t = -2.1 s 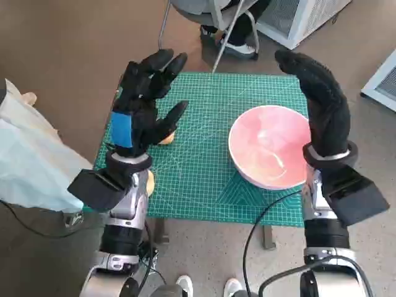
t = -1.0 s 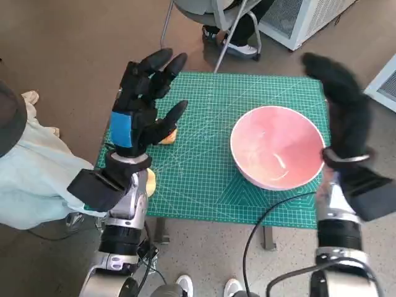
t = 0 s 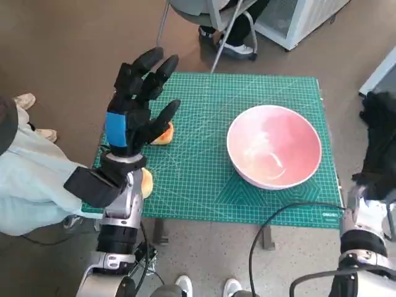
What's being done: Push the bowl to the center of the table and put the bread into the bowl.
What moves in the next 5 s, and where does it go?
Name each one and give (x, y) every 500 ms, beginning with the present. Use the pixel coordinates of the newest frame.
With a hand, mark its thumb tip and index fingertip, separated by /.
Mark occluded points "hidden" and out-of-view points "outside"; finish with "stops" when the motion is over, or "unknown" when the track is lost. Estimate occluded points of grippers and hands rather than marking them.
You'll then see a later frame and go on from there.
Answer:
pink bowl: (275, 147) (275, 147) (275, 147) (258, 140) (240, 133) (230, 131) stops
hand on the left: (179, 101)/(177, 56) (176, 101)/(173, 57) (168, 105)/(163, 59) (157, 107)/(152, 64) (151, 109)/(143, 67) (146, 113)/(138, 72) (139, 110)/(131, 62) (141, 107)/(141, 56) (145, 119)/(157, 76) (149, 132)/(162, 98) (152, 140)/(165, 111)
hand on the right: outside (381, 125)/(354, 115) (366, 129)/(337, 117) (355, 122)/(325, 108) (340, 118)/(311, 103) (333, 105)/(304, 93) (338, 75)/(305, 63) (310, 75)/(273, 52) (291, 92)/(254, 63) (294, 99)/(256, 71) (297, 103)/(260, 75)

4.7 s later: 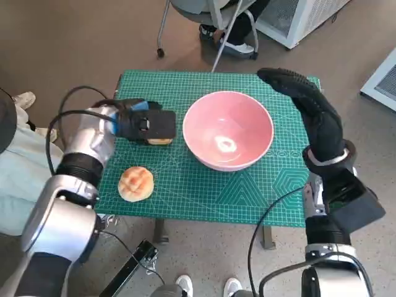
oblong ridged bread: (152, 131) (152, 131) (148, 142) stops
hand on the left: (150, 137)/(162, 106) (153, 143)/(167, 114) (157, 142)/(166, 121) (162, 90)/(171, 67) (199, 59)/(216, 43) (194, 79)/(216, 51) (173, 98)/(192, 54) (152, 118)/(166, 63) (154, 137)/(164, 90) (158, 151)/(168, 107) (157, 160)/(168, 120)
hand on the right: (296, 101)/(258, 72) (298, 104)/(261, 76) (302, 105)/(269, 76) (300, 106)/(265, 77) (299, 106)/(264, 77) (302, 106)/(269, 77) (302, 106)/(270, 77) (302, 106)/(269, 77) (303, 107)/(271, 78) (306, 109)/(273, 82) (308, 112)/(275, 84)

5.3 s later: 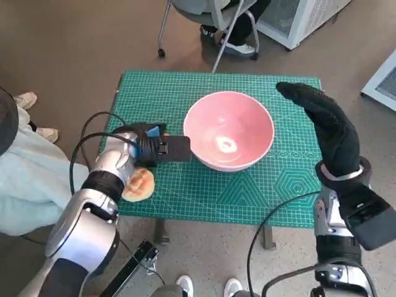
oblong ridged bread: (149, 144) (147, 142) (149, 114) (173, 105) (209, 120) (230, 130) (230, 134) (230, 137) stops
hand on the left: (155, 165)/(166, 127) (154, 159)/(165, 127) (156, 130)/(164, 98) (176, 119)/(188, 89) (205, 130)/(229, 104) (221, 135)/(250, 111) (218, 131)/(244, 105) (215, 126)/(237, 100) (182, 149)/(206, 116) (143, 179)/(169, 137) (128, 190)/(155, 149)

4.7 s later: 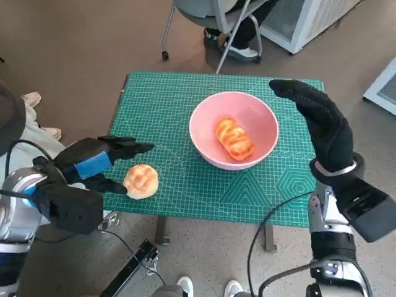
round bread bun: (140, 181) (140, 179) (139, 177) (139, 173) (149, 129) (198, 96) (215, 112) (219, 135) (211, 144) stops
hand on the left: (127, 191)/(154, 146) (129, 189)/(156, 151) (130, 188)/(157, 156) (132, 184)/(158, 160) (142, 144)/(169, 113) (193, 115)/(222, 78) (209, 121)/(240, 86) (215, 129)/(245, 94) (227, 115)/(238, 67) (217, 98)/(212, 41) (212, 111)/(210, 48)
hand on the right: (302, 110)/(269, 84) (303, 110)/(270, 84) (304, 110)/(272, 84) (306, 110)/(274, 83) (306, 107)/(274, 80) (303, 108)/(270, 81) (304, 108)/(272, 81) (307, 107)/(275, 81) (310, 106)/(278, 79) (318, 93)/(292, 59) (310, 87)/(281, 51)

